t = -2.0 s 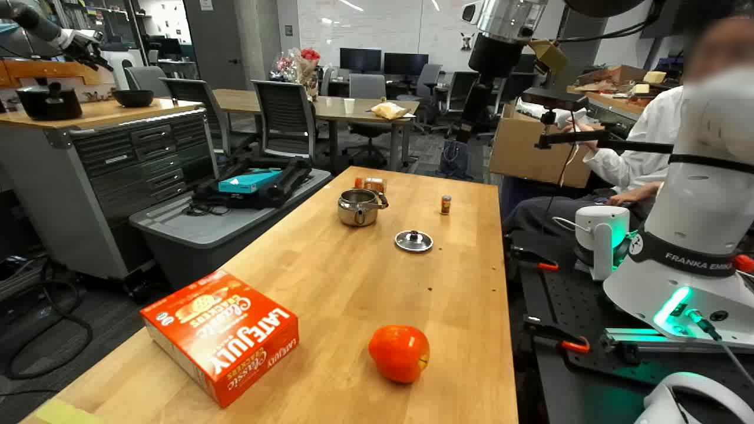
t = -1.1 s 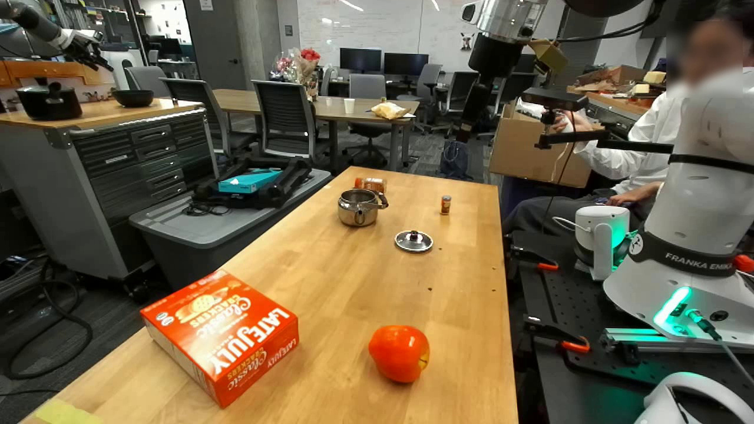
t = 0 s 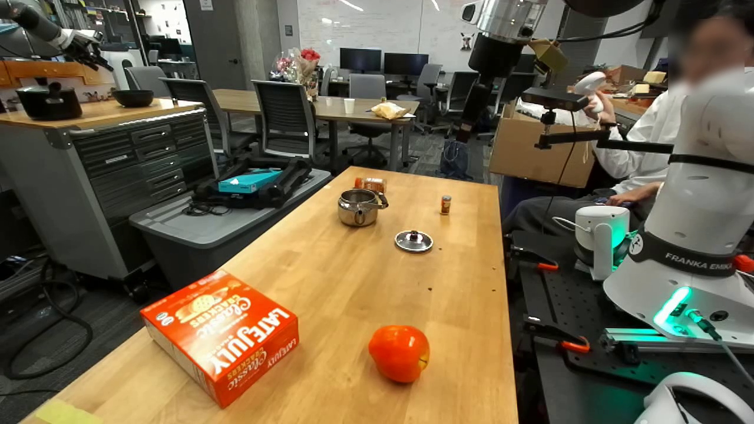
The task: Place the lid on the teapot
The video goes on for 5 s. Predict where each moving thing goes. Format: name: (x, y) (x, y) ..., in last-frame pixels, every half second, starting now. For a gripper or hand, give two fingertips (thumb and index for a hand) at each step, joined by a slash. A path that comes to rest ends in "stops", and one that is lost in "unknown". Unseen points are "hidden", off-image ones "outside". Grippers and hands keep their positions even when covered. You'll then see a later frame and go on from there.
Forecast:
operator's hand: (597, 92)/(587, 101) (596, 85)/(581, 92) (581, 104)/(565, 113) (573, 123)/(560, 130) (565, 143)/(554, 147) (561, 146)/(546, 153) (557, 152)/(542, 159) (562, 156)/(545, 163) (565, 161)/(550, 170) stops
gripper: (467, 125)/(461, 140) (467, 125)/(461, 140) (465, 133)/(455, 148) (449, 147)/(439, 162) (433, 165)/(421, 179) (426, 184)/(412, 197) (419, 195)/(404, 208) (415, 207)/(398, 220) (420, 212)/(401, 225) (425, 218)/(408, 233) (424, 225)/(408, 241)

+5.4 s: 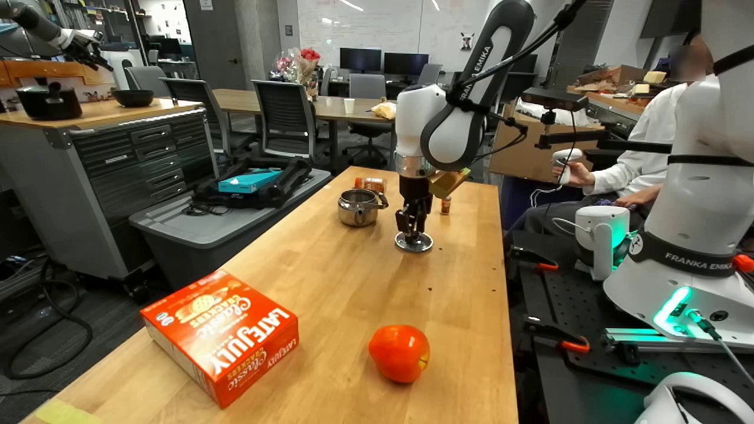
round metal lid: (413, 241) (409, 232) (405, 221) (400, 200) (389, 181) (373, 175) (361, 176) (360, 183) (358, 189) stops
operator's hand: (570, 163)/(555, 172) (571, 151)/(557, 158) (570, 141)/(557, 146) (556, 137)/(545, 142) (533, 134)/(521, 138) (522, 138)/(511, 144) (515, 145)/(503, 149) (516, 152)/(504, 156) (516, 158)/(506, 163) (518, 160)/(507, 166) (522, 161)/(511, 165)
gripper: (419, 231)/(409, 242) (413, 232)/(408, 237) (408, 215)/(403, 219) (405, 193)/(399, 196) (393, 173)/(387, 176) (379, 168)/(371, 171) (365, 170)/(357, 173) (363, 178)/(355, 180) (362, 183)/(354, 186) stops

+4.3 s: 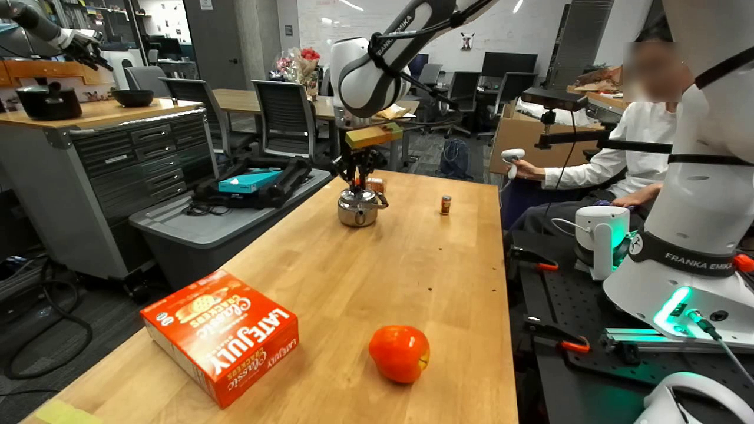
operator's hand: (517, 160)/(507, 166) (520, 160)/(509, 165) (527, 162)/(515, 167) (533, 164)/(521, 169) (539, 166)/(527, 170) (541, 162)/(529, 166) (543, 158)/(531, 163) (553, 141)/(539, 144) (558, 119)/(548, 125) (570, 113)/(557, 120) (580, 106)/(565, 113)
gripper: (362, 188)/(354, 191) (361, 188)/(352, 191) (359, 188)/(351, 190) (359, 188)/(351, 190) (360, 188)/(352, 191) (366, 191)/(357, 193) (370, 192)/(358, 196) (384, 187)/(358, 196) (388, 170)/(363, 178) (390, 151)/(370, 160) (407, 156)/(394, 167)

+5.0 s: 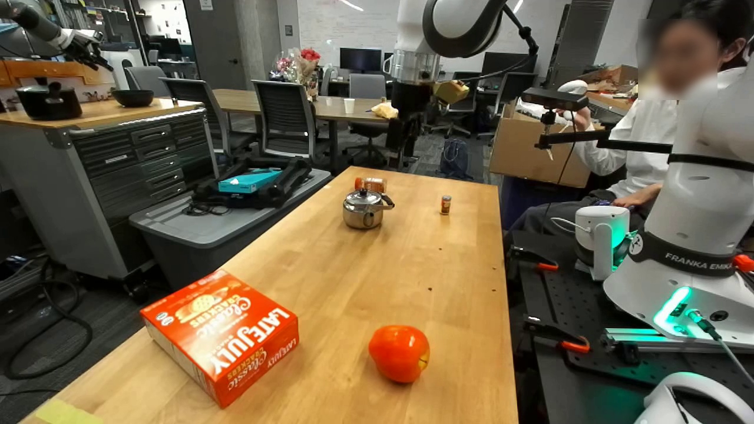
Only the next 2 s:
operator's hand: (580, 106)/(565, 113) (591, 92)/(577, 99) (588, 100)/(575, 108) (585, 110)/(572, 119) (574, 125)/(560, 130)
gripper: (407, 156)/(394, 167) (426, 148)/(416, 158) (442, 143)/(434, 153) (451, 144)/(447, 155) (451, 144)/(447, 155)

